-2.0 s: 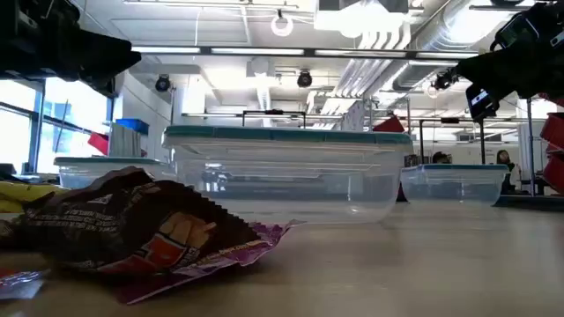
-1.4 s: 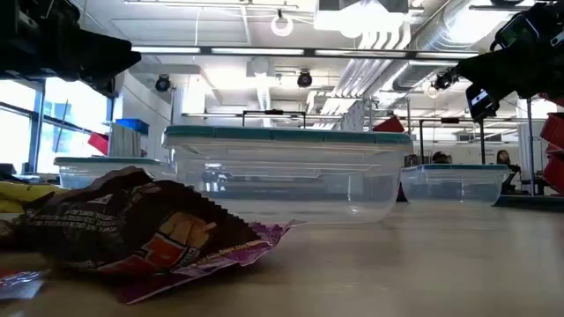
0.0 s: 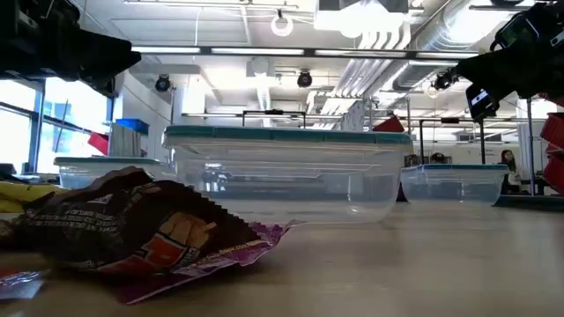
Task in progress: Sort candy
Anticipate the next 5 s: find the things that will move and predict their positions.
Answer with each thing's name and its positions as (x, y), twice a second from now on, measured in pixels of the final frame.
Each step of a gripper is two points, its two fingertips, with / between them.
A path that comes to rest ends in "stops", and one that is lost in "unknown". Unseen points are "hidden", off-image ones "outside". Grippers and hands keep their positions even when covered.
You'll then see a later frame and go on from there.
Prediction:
left gripper: (141, 57)/(132, 45) (151, 44)/(145, 27) (146, 91)/(140, 81) (137, 154)/(130, 153) (180, 176)/(175, 173) (201, 157)/(197, 153) (212, 110)/(209, 106) (253, 122)/(249, 118) (293, 134)/(290, 130) (295, 142)/(291, 139) (295, 142)/(291, 139)
right gripper: (453, 71)/(458, 63) (451, 72)/(457, 63) (444, 88)/(449, 81) (436, 108)/(439, 102) (419, 147)/(419, 140) (398, 170)/(396, 164) (426, 165)/(423, 161) (425, 187)/(421, 182) (423, 208)/(420, 203) (385, 181)/(385, 174) (384, 181)/(385, 172)

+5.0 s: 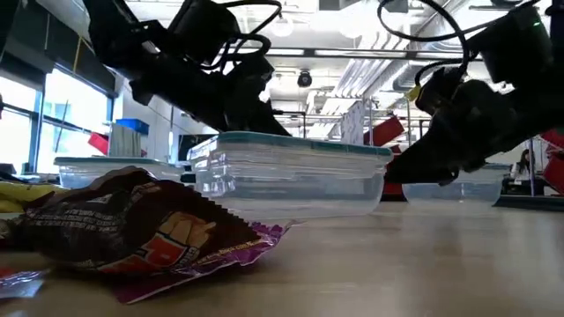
clear plastic container: (288, 180) (285, 180) (283, 180) (279, 180) (279, 180) (282, 180) (300, 181) (315, 180) (330, 180) (320, 180) (300, 180)
clear lid with teal rim: (290, 147) (286, 147) (285, 147) (281, 147) (280, 147) (284, 147) (301, 147) (315, 145) (331, 144) (321, 145) (300, 147)
left gripper: (295, 142)/(291, 139) (293, 143)/(288, 140) (291, 143)/(287, 140) (286, 142)/(281, 140) (227, 136)/(223, 135) (180, 168)/(179, 164) (182, 171)/(187, 168) (197, 189)/(204, 186) (207, 200)/(214, 197) (224, 196)/(229, 190) (215, 188)/(221, 183)
right gripper: (384, 181)/(385, 172) (357, 186)/(354, 173) (358, 180)/(361, 165) (368, 173)/(369, 164) (347, 135)/(345, 124) (298, 129)/(289, 118) (292, 136)/(286, 131) (298, 135)/(293, 131) (340, 132)/(335, 129) (371, 135)/(367, 132) (326, 140)/(321, 137)

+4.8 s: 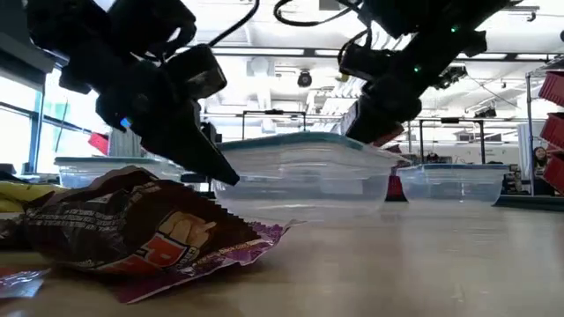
clear plastic container: (300, 180) (300, 180) (299, 180) (293, 182) (288, 183) (286, 183) (283, 183) (281, 182) (284, 183) stops
clear lid with teal rim: (300, 147) (300, 147) (300, 147) (296, 147) (292, 147) (289, 147) (286, 148) (283, 148) (286, 148) stops
left gripper: (235, 185)/(239, 179) (185, 194)/(194, 189) (217, 189)/(220, 184) (211, 171)/(215, 164) (205, 152)/(209, 144) (196, 157)/(199, 150) (186, 162)/(189, 156) (176, 166)/(180, 162) (193, 174)/(196, 169) (209, 182)/(212, 176) (223, 177)/(225, 170)
right gripper: (346, 142)/(342, 138) (295, 138)/(291, 136) (283, 140)/(278, 137) (284, 141)/(279, 137) (285, 142)/(280, 138) (283, 138)/(277, 133) (281, 134)/(274, 128) (279, 130)/(271, 122) (277, 136)/(271, 130) (275, 142)/(270, 137) (277, 143)/(273, 140)

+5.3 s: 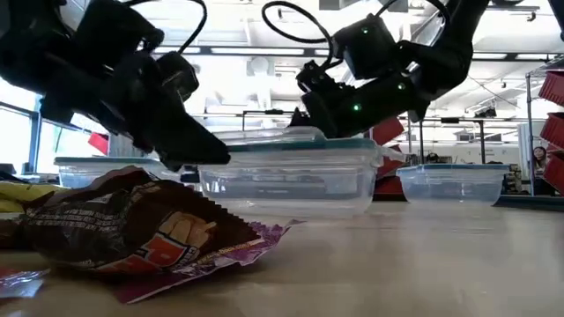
clear plastic container: (287, 181) (294, 182) (298, 181) (295, 180) (296, 180) (296, 180) (295, 180) (296, 180) stops
clear lid with teal rim: (287, 143) (296, 147) (300, 151) (296, 151) (296, 151) (297, 151) (295, 151) (296, 151) (296, 151) (298, 151) (302, 151)
left gripper: (227, 163)/(229, 155) (180, 159)/(183, 155) (211, 159)/(215, 155) (177, 171)/(182, 166) (192, 185)/(195, 180) (202, 188)/(206, 183) (215, 192)/(218, 187) (216, 191)/(220, 185) (216, 188)/(220, 182) (230, 173)/(233, 166) (253, 153)/(255, 143)
right gripper: (282, 140)/(278, 137) (319, 118)/(316, 107) (328, 148)/(323, 144) (291, 130)/(283, 123) (268, 143)/(262, 137) (264, 144)/(260, 141) (268, 143)/(264, 139) (270, 143)/(265, 139) (271, 142)/(266, 139) (281, 142)/(277, 134) (296, 142)/(295, 128)

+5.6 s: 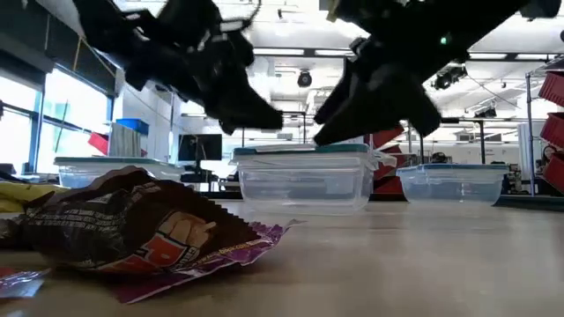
clear plastic container: (303, 182) (297, 178) (290, 173) (284, 169) (283, 173) (283, 176) (282, 180) stops
clear lid with teal rim: (306, 151) (300, 144) (293, 136) (287, 128) (304, 116) (320, 104) (351, 92) (443, 92) (513, 106) (530, 116) (531, 142)
left gripper: (281, 128)/(282, 116) (266, 104)/(265, 92) (252, 81)/(247, 68) (237, 57)/(230, 43) (225, 97)/(222, 86) (214, 137)/(214, 129) (203, 170)/(207, 164) (196, 173)/(201, 168) (192, 170)/(196, 164) (194, 163)/(199, 158) (192, 159)/(196, 154)
right gripper: (315, 142)/(316, 121) (299, 135)/(304, 123) (284, 128)/(292, 125) (269, 122)/(280, 128) (286, 87)/(299, 92) (303, 52)/(317, 55) (333, 23)/(347, 25) (410, 18)/(423, 19) (472, 10)/(484, 10) (494, 28)/(504, 28) (492, 93)/(499, 92)

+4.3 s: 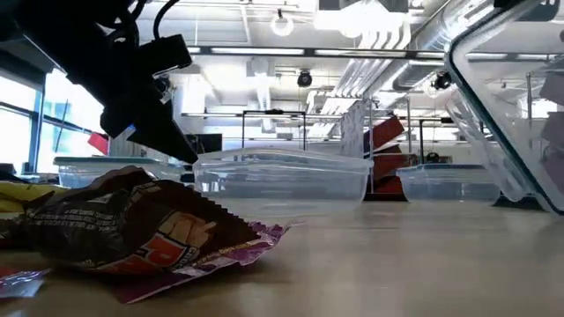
clear lid with teal rim: (529, 107) (532, 128) (523, 173) (509, 214) (507, 222) (533, 217) stops
yellow candy packet: (26, 194) (26, 194) (26, 194) (26, 194) (28, 194) (44, 203) (46, 199) (59, 152) (71, 105) (116, 94) (168, 90)
left gripper: (194, 164)/(198, 158) (195, 163)/(200, 158) (181, 147)/(185, 141) (86, 148)/(104, 154) (4, 195)/(46, 194) (75, 203)/(93, 198) (81, 199)/(92, 195) (84, 149)/(93, 143) (87, 98)/(95, 91) (122, 87)/(135, 81) (163, 86)/(186, 80)
right gripper: (494, 4)/(506, 4) (493, 63)/(501, 63) (489, 146)/(496, 145) (470, 155)/(468, 151) (465, 175)/(459, 171) (548, 204)/(532, 195) (324, 69)/(330, 41) (280, 112)/(280, 93) (236, 156)/(229, 146) (217, 185)/(206, 176) (204, 211)/(190, 200)

